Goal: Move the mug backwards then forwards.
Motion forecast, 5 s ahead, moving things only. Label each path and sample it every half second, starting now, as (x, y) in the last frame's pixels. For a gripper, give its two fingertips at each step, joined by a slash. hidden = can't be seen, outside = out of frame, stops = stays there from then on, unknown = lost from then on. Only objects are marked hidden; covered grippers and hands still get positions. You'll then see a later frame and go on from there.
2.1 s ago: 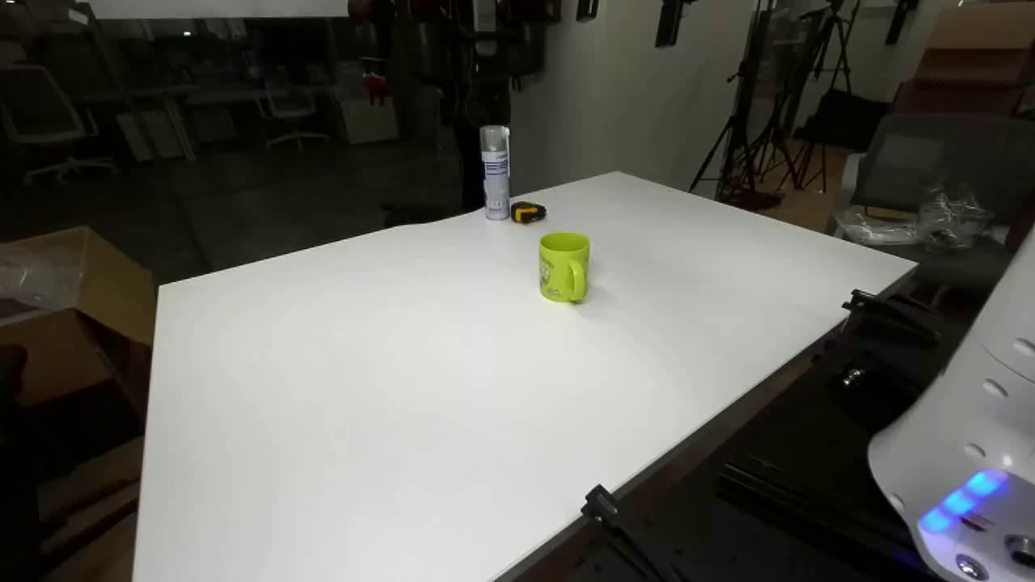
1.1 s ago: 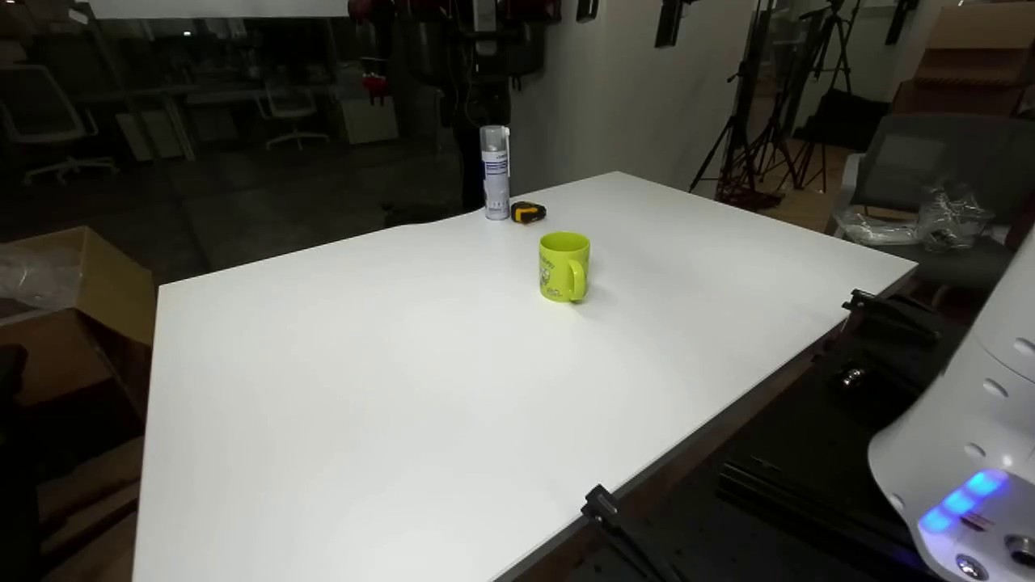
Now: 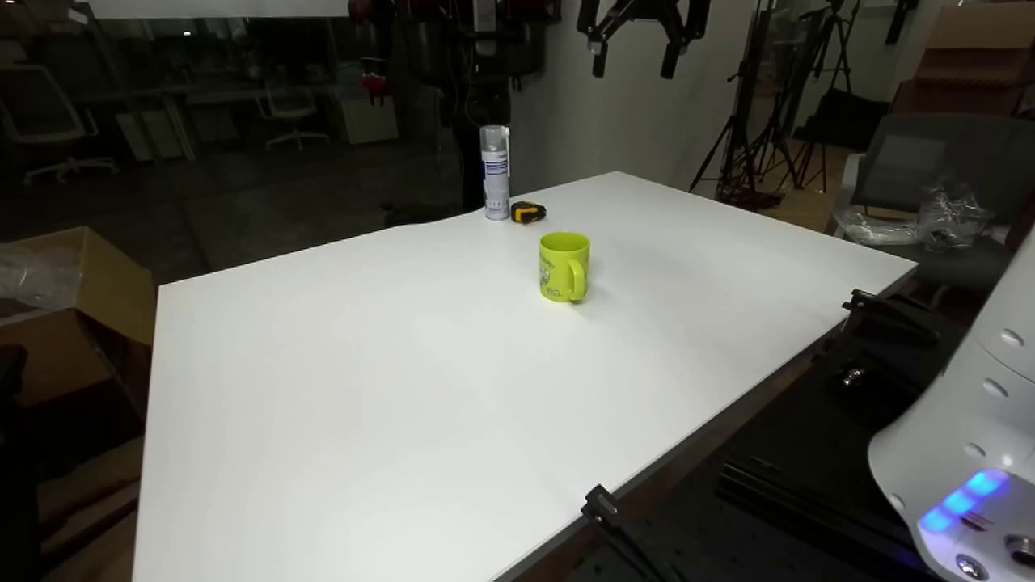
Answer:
lime green mug: (564, 267) (564, 267) (564, 267) (564, 267) (564, 267) (564, 267) (564, 267) (563, 265) (561, 262) (561, 262) (543, 255)
gripper: (662, 78)/(600, 77) (661, 126)/(604, 127) (634, 181)/(584, 188) (626, 187)/(578, 195) (616, 212)/(571, 222) (621, 230)/(578, 242) (617, 233)/(575, 244) (604, 243)/(578, 251) (585, 248)/(580, 250) (583, 248)/(578, 249) (570, 246)/(566, 247)

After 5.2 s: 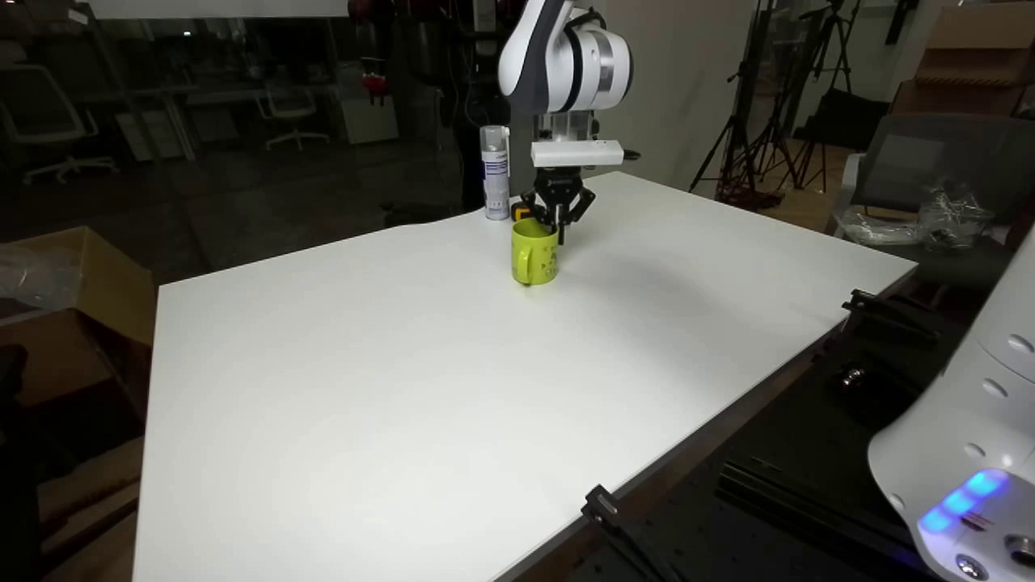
lime green mug: (534, 252) (525, 244) (516, 236) stops
gripper: (559, 243)/(554, 243) (540, 232)/(536, 232) (536, 227)/(521, 224) (530, 214)/(496, 208) (516, 198)/(477, 188) (524, 212)/(477, 210) (541, 204)/(489, 207) (595, 188)/(546, 204) (601, 176)/(555, 194) (581, 186)/(538, 200) (566, 189)/(521, 196)

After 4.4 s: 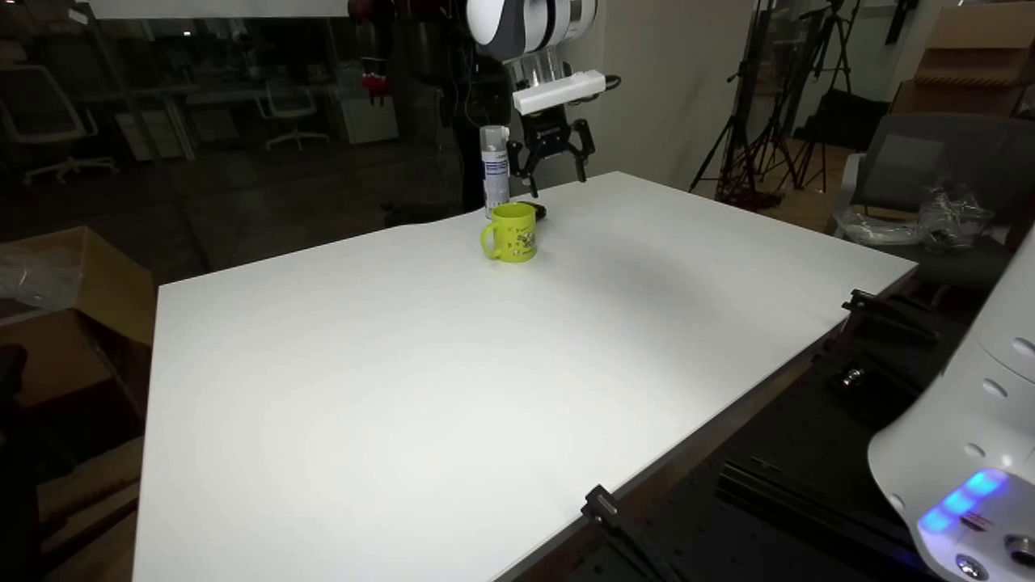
gripper: (580, 182)/(537, 197) (573, 188)/(530, 199) (554, 192)/(509, 194) (563, 196)/(519, 199) (575, 206)/(532, 209) (567, 208)/(526, 212) (556, 203)/(516, 207) (539, 214)/(519, 216) (527, 222)/(523, 223) (527, 222)/(522, 222) (536, 225)/(532, 225)

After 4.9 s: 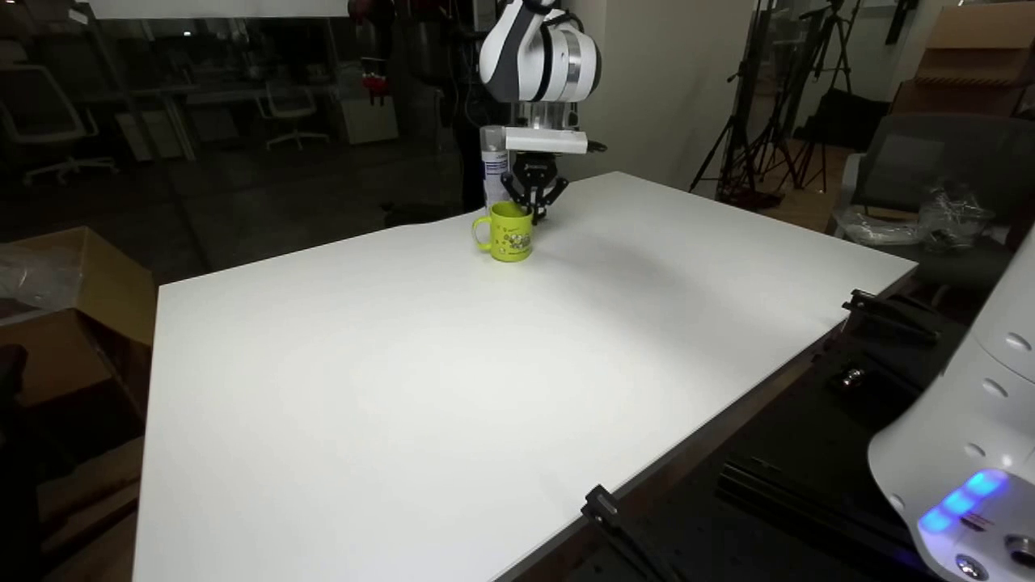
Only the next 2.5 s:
lime green mug: (508, 231) (550, 249) (591, 268) (585, 280) (566, 281) (566, 281)
gripper: (534, 224)/(529, 223) (562, 236)/(557, 235) (614, 262)/(609, 260) (599, 283)/(568, 271) (609, 286)/(566, 270) (609, 286)/(566, 270)

